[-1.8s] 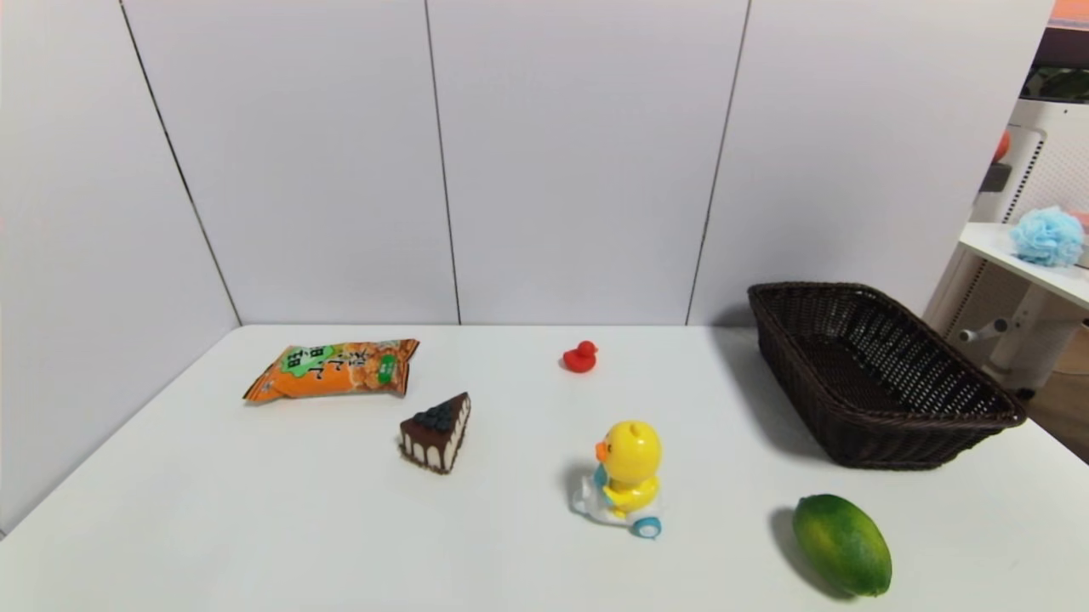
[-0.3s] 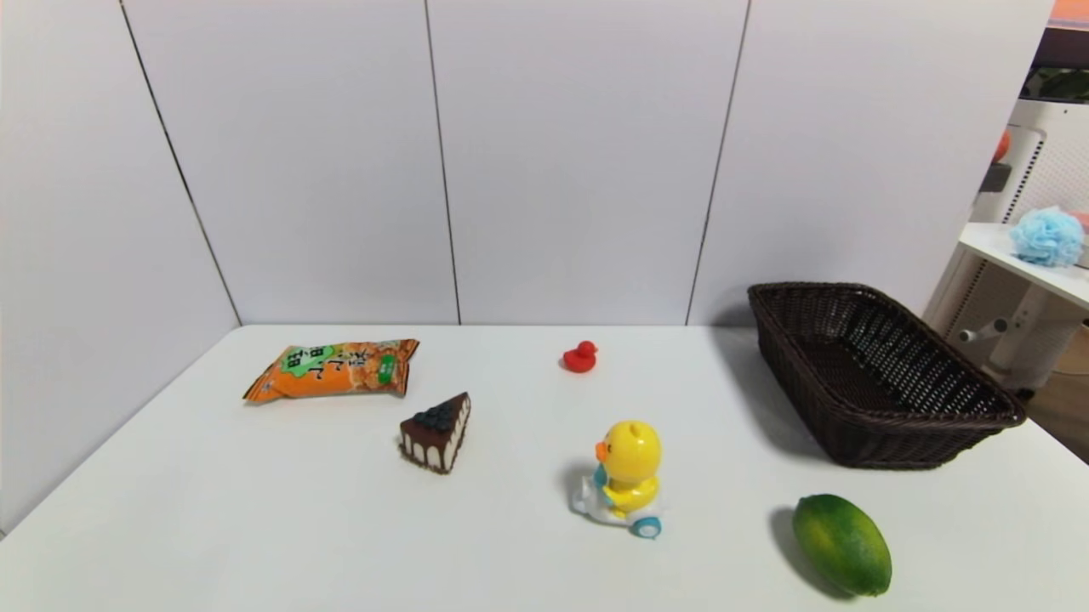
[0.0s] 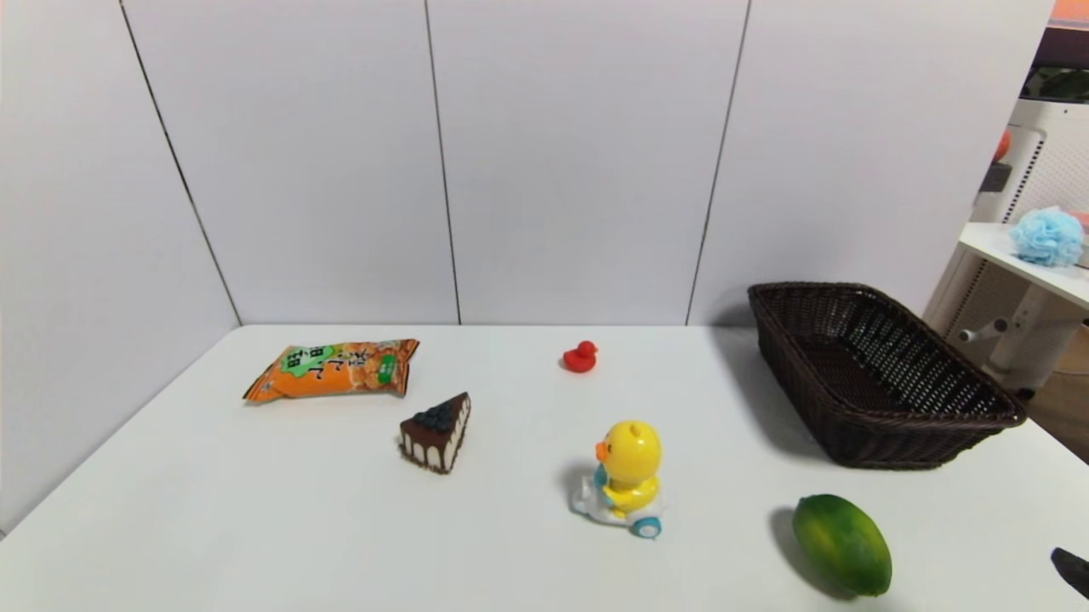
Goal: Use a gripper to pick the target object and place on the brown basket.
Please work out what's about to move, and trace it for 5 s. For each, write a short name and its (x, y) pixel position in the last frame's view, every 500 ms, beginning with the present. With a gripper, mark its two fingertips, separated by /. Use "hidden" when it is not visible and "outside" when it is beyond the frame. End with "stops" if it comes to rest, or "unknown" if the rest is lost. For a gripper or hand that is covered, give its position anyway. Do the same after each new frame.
robot's right gripper: (1065, 546)/outside (930, 503)/(936, 386) (801, 524)/(793, 420) (718, 551)/(711, 450) (674, 537)/(682, 451) (639, 526)/(658, 451) (610, 510)/(634, 442) (583, 495)/(615, 435) (593, 496)/(625, 438) (594, 501)/(627, 441) (586, 496)/(619, 436)

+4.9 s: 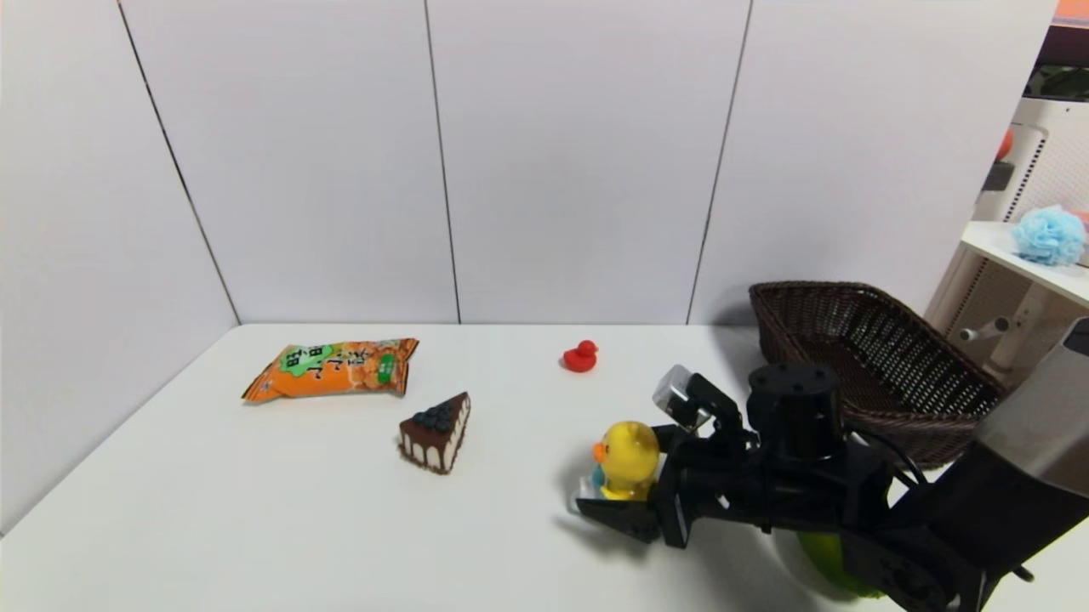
yellow toy duck on scooter: (623, 481) (621, 480) (619, 479) (619, 479) (617, 473) (610, 463) (615, 457) (654, 391) (808, 269) (860, 275) (832, 322)
robot's right gripper: (588, 496)/(621, 436) (583, 497)/(616, 439) (583, 479)/(617, 425) (588, 477)/(623, 425) (598, 470)/(625, 432) (609, 452)/(616, 443) (617, 454)/(624, 445) (650, 394)/(657, 386) (816, 242)/(826, 240) (867, 273)/(877, 272) (843, 320)/(863, 318)

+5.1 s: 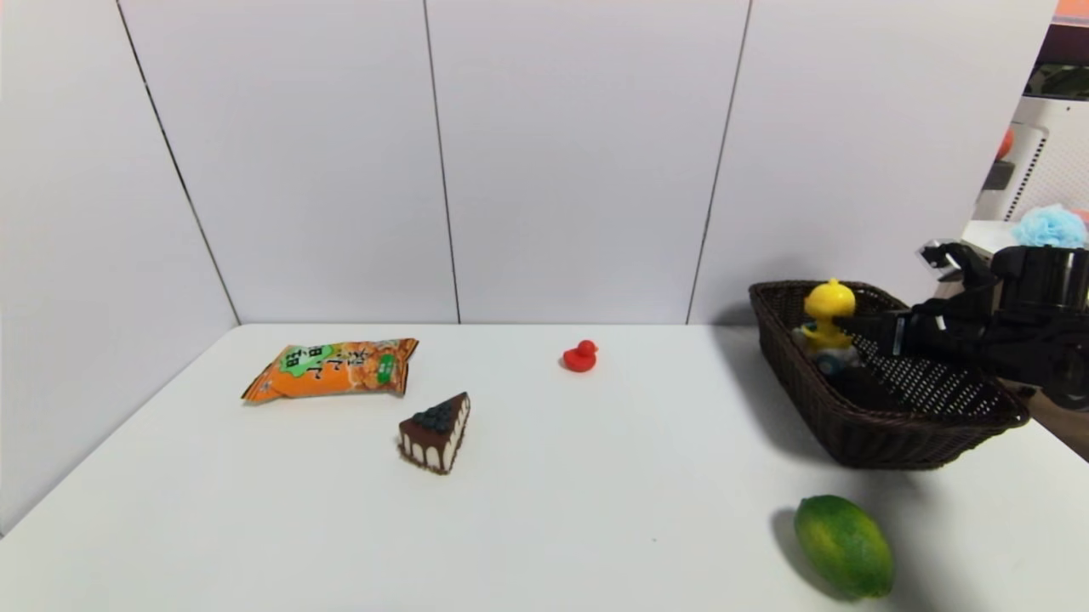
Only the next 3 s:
robot's right gripper: (841, 319)/(866, 316) (863, 329)/(909, 322) (974, 450)/(1045, 429) outside outside outside outside

